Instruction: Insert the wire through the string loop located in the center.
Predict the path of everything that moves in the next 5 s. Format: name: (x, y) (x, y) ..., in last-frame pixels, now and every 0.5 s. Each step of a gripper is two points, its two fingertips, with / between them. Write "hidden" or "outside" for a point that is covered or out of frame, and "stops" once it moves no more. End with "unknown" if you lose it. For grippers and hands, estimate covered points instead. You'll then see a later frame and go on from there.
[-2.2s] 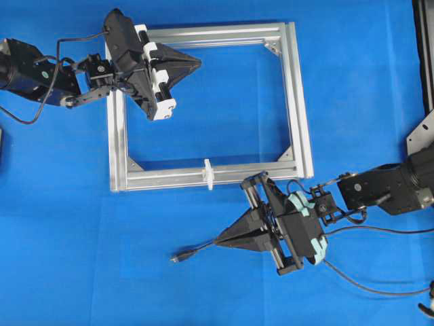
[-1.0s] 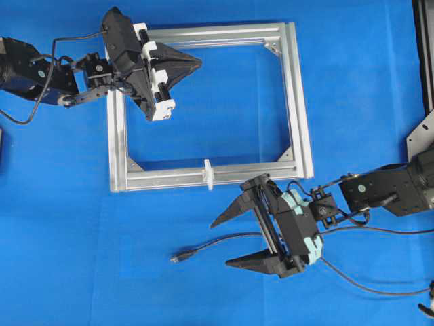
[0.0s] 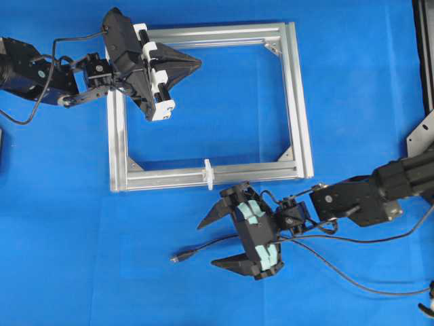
black wire with USB plug: (302, 253) (302, 252) (302, 251) (303, 250) (306, 247) (310, 245) (311, 244) (311, 244) (311, 244) (320, 238) (331, 231)
robot's right gripper: (213, 271)/(198, 227) (210, 264)/(200, 227) (205, 247)/(205, 246) (205, 245)/(205, 244) (210, 243)/(210, 242) (222, 239)/(222, 238) (222, 239)/(221, 238) (222, 239)/(221, 238) (222, 239)/(221, 238) (240, 233)/(240, 232) (264, 226)/(264, 225)

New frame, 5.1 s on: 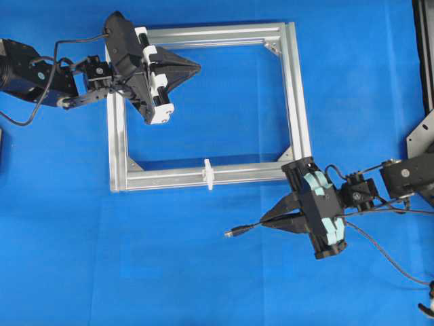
black wire with USB plug: (334, 230) (331, 208) (329, 192) (329, 192) (329, 192) (329, 192) (323, 192) (313, 193) (307, 195) (304, 196) (304, 196)
robot's left gripper: (195, 71)/(196, 74) (194, 72)/(195, 75) (194, 72)/(195, 75) (195, 73)/(196, 76) (195, 73)/(195, 76) (195, 73)/(196, 76) (195, 73)/(195, 76) (194, 74)/(195, 76) (193, 75)/(194, 77) (192, 76)/(192, 79) (182, 129)/(183, 132)
robot's right gripper: (264, 225)/(264, 224) (255, 183)/(255, 182) (256, 173)/(256, 172) (256, 173)/(256, 172) (256, 173)/(256, 172) (256, 173)/(256, 172) (254, 173)/(254, 172) (227, 175)/(227, 174) (214, 176)/(213, 175) stops

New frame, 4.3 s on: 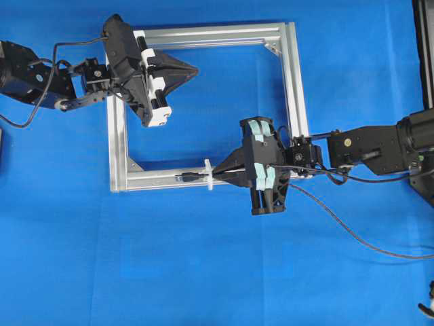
robot's left gripper: (192, 75)/(193, 77) (185, 99)/(186, 102) (177, 172)/(176, 175) (177, 177)/(176, 180) (179, 161)/(175, 197) (184, 157)/(179, 205) (188, 163)/(184, 208) (188, 163)/(184, 208) (188, 164)/(184, 208) (188, 167)/(185, 204) (188, 180)/(187, 187)

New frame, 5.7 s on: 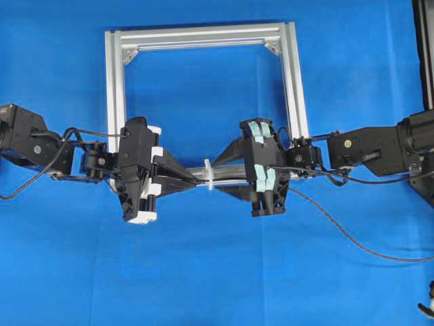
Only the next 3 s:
black wire with USB plug: (304, 200) (299, 202) (288, 206) (262, 211) (252, 211) (256, 212) (259, 214)
robot's left gripper: (188, 181)/(187, 188) (188, 181)/(187, 188) (159, 176)/(159, 183) (105, 174)/(104, 181) (83, 178)/(81, 185) (88, 179)/(87, 187) (93, 155)/(86, 197)
robot's right gripper: (214, 188)/(213, 166) (216, 201)/(214, 155) stops

